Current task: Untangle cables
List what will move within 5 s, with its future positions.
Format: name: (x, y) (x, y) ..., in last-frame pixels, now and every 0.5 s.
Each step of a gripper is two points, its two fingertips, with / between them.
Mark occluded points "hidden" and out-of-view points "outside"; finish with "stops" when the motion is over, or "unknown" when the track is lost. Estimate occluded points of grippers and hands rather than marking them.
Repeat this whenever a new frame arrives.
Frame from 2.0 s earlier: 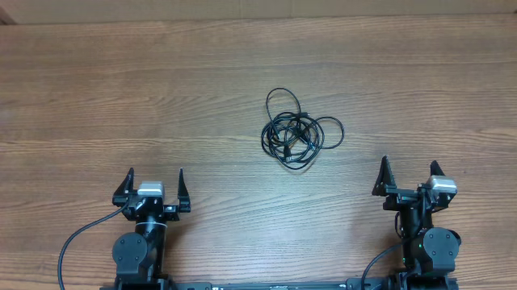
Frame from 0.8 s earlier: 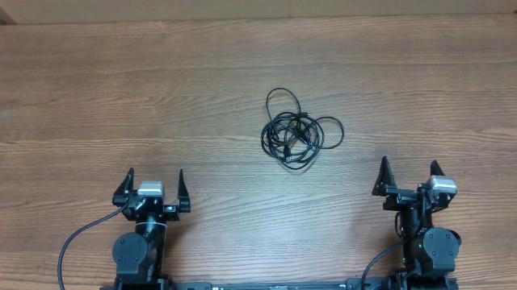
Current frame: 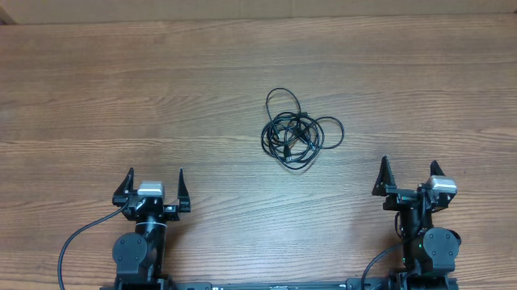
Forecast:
robot's left gripper: (134, 168)/(179, 169) (134, 168)/(179, 169) (132, 166)/(178, 168) (150, 156)/(197, 171) (140, 180)/(197, 208) (168, 179)/(218, 229) (200, 208)/(235, 279) (158, 185)/(204, 212) (148, 178)/(192, 190) stops
robot's right gripper: (387, 159)/(430, 163) (387, 159)/(430, 163) (387, 159)/(430, 163) (394, 152)/(441, 154) (396, 163)/(450, 154) (417, 216)/(475, 197) (394, 260)/(443, 221) (404, 211)/(455, 193) (367, 128)/(400, 144) (313, 142)/(343, 153) (306, 142)/(333, 149)

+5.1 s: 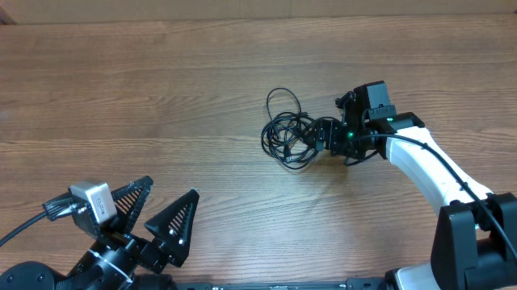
black USB cable: (294, 133) (294, 133) (293, 136) (293, 134) (302, 135) (296, 127) (288, 110) (260, 127) (248, 138) (256, 141) (261, 144)
black cable with silver plug: (304, 138) (304, 138) (304, 138) (302, 136) (310, 141) (313, 142) (312, 139) (312, 143) stops
robot's left gripper: (152, 179)/(195, 192) (153, 180)/(195, 192) (153, 180)/(195, 192) (148, 189)/(190, 194) (152, 185)/(192, 182) (180, 182)/(214, 186) (194, 179)/(227, 192) (203, 165)/(233, 190) (231, 145)/(255, 179) (266, 154)/(266, 154) (257, 144)/(274, 162)
robot's right gripper: (309, 141)/(335, 147) (311, 136)/(337, 142) (320, 146)/(320, 146) (313, 137)/(313, 137) (294, 109)/(294, 109) (280, 90)/(280, 90) (276, 75)/(276, 75) (230, 105)/(230, 105) (206, 124)/(206, 124) (230, 130)/(230, 130) (256, 114)/(256, 114)

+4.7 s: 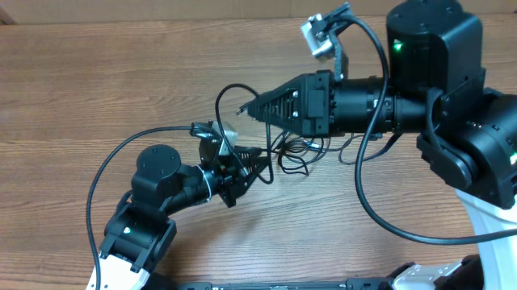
black USB cable: (263, 141) (260, 146) (257, 151) (291, 134) (355, 145) (384, 145) (412, 143) (436, 168) stops
black cable with silver plug: (312, 147) (311, 146) (310, 144) (314, 141) (317, 139) (318, 138) (325, 134) (335, 133) stops
thin black cable: (288, 131) (288, 130) (288, 128) (288, 128) (288, 128) (288, 128) (294, 126) (301, 124) stops
robot's left gripper: (260, 150)/(270, 159) (257, 143)/(273, 160) (265, 145)/(266, 145) (258, 156)/(259, 158) (239, 190)/(245, 205) (221, 218)/(230, 241) (197, 206)/(213, 229) (192, 201)/(210, 223) (195, 204)/(213, 228) (194, 203)/(216, 232) (189, 200)/(215, 231)
robot's right gripper: (255, 111)/(255, 111) (255, 125)/(255, 125) (245, 152)/(245, 152) (309, 104)/(309, 104) (460, 60)/(460, 60) outside outside outside (476, 52)/(496, 93) (374, 81)/(415, 87) (363, 139)/(396, 134)

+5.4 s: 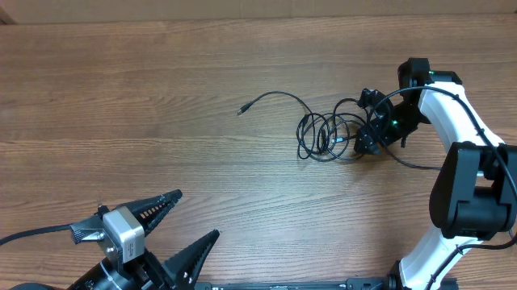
black USB cable: (436, 168) (436, 168) (436, 168) (436, 168) (434, 168) (438, 142) (454, 114) (473, 145) (485, 187) (488, 195) (488, 195)
robot's left gripper: (182, 193)/(216, 230) (179, 192)/(217, 231) (178, 190)/(219, 232) (178, 189)/(220, 233) (177, 189)/(220, 233) (175, 187)/(219, 231) (173, 187)/(218, 229) (173, 187)/(218, 229) (178, 182)/(222, 219) (189, 178)/(230, 215) (195, 183)/(234, 222)
robot's right gripper: (359, 150)/(381, 136) (374, 147)/(392, 129) (382, 141)/(399, 123) (376, 145)/(387, 132) (371, 144)/(371, 143) (378, 104)/(378, 104) (445, 8)/(445, 8) outside outside outside outside

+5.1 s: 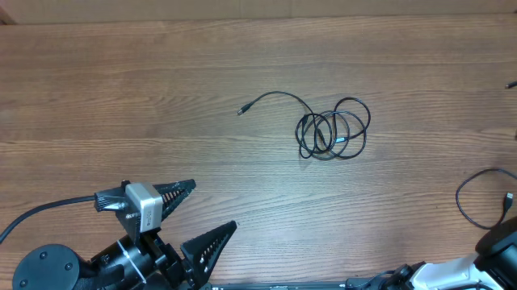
black USB cable: (488, 195) (491, 193) (493, 191) (496, 185) (495, 181) (495, 177) stops
black cable with silver plug: (335, 131) (335, 131) (335, 131) (335, 131) (335, 131) (335, 131) (335, 131) (335, 131) (335, 131) (333, 133) (315, 127)
thin black cable: (301, 124) (301, 124) (301, 124) (301, 124) (301, 124) (301, 124) (301, 124) (301, 124) (301, 124) (300, 124) (288, 120)
robot's left gripper: (195, 184)/(234, 223) (196, 184)/(234, 223) (196, 180)/(234, 221) (196, 180)/(234, 220) (199, 183)/(234, 220) (201, 184)/(235, 223) (194, 195)/(230, 241) (191, 198)/(228, 248) stops
robot's right gripper: outside (505, 158)/(508, 191) (506, 177)/(507, 179) outside outside (504, 56)/outside (386, 79)/(416, 88) (338, 129)/(368, 132) (322, 147)/(323, 147) (314, 146)/(314, 146) (292, 100)/(292, 100)

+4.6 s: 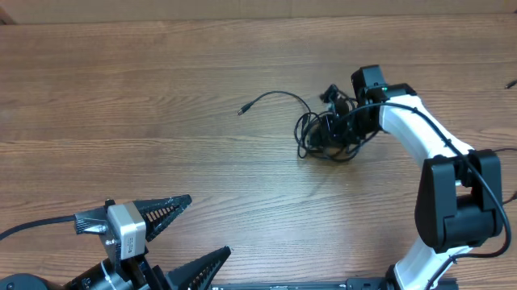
black cable with silver plug: (332, 134) (310, 126) (318, 102) (326, 79) (363, 55) (486, 82) (499, 92) (501, 88) hidden (502, 85) (502, 85)
thin black cable: (300, 124) (285, 118) (270, 129) (254, 140) (242, 149) stops
robot's left gripper: (191, 200)/(228, 248) (191, 199)/(228, 248) (178, 189)/(220, 230) (170, 184)/(214, 215) (175, 185)/(218, 215) (175, 181)/(219, 212) (175, 179)/(218, 210) (175, 179)/(218, 210) (175, 178)/(218, 209) (159, 178)/(206, 198) (135, 182)/(182, 191)
robot's right gripper: (309, 141)/(309, 141) (290, 91)/(291, 91) (303, 70)/(303, 70) (299, 22)/(299, 22) outside outside outside outside outside (294, 63)/(337, 59) (299, 98)/(357, 78)

